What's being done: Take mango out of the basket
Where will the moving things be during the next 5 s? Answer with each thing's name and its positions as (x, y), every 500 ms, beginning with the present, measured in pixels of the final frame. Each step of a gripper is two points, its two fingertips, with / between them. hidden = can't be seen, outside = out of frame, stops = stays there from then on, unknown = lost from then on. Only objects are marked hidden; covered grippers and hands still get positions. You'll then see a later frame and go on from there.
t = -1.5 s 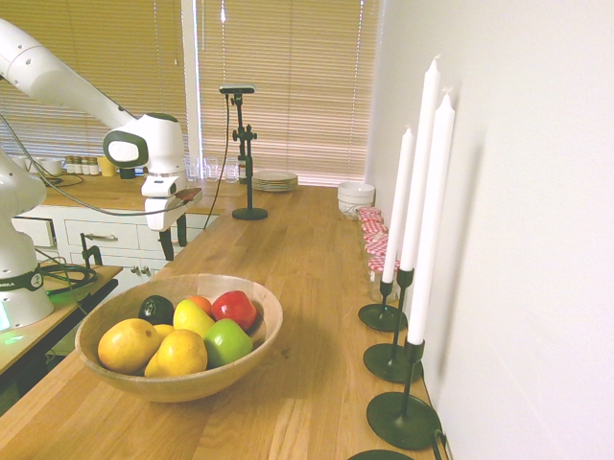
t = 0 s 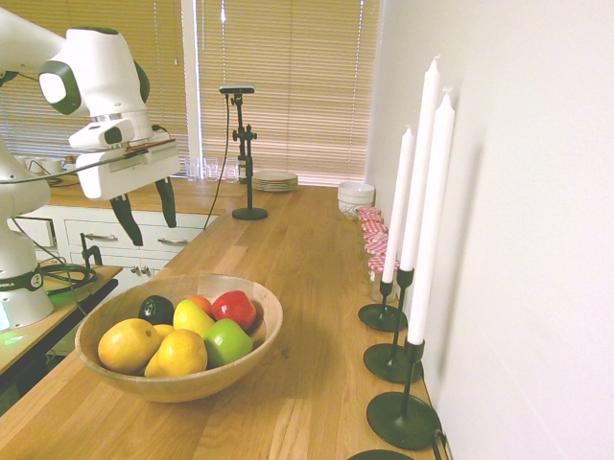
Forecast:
yellow mango: (195, 322) (195, 322) (190, 321) (189, 323) (187, 322) (186, 320) (192, 280) (223, 210) (227, 234) (224, 255) (221, 268)
green apple: (227, 344) (227, 344) (232, 327) stops
red apple: (234, 311) (234, 311) (219, 299) (215, 296) (215, 301) (214, 305) stops
orange: (196, 313) (196, 313) (180, 313) (177, 313) (176, 314) (173, 316) (179, 318) stops
dark avocado: (156, 313) (156, 313) (138, 318) (133, 320) (133, 320) (133, 319) (139, 315) stops
brownish yellow pear: (129, 346) (129, 346) (142, 356) stops
yellow pear: (178, 356) (178, 356) (192, 351) (193, 351) (190, 350) (190, 349) (197, 350) stops
yellow lemon: (159, 339) (159, 339) (152, 342) (149, 342) stops
robot gripper: (139, 245)/(173, 227) (142, 305)/(178, 278) (165, 334)/(200, 305) (172, 344)/(205, 316) (173, 344)/(201, 323) (175, 334)/(197, 316) (179, 289)/(200, 273) (216, 214)/(228, 202) (223, 237)/(232, 227) (221, 259)/(230, 249) (219, 275)/(229, 263)

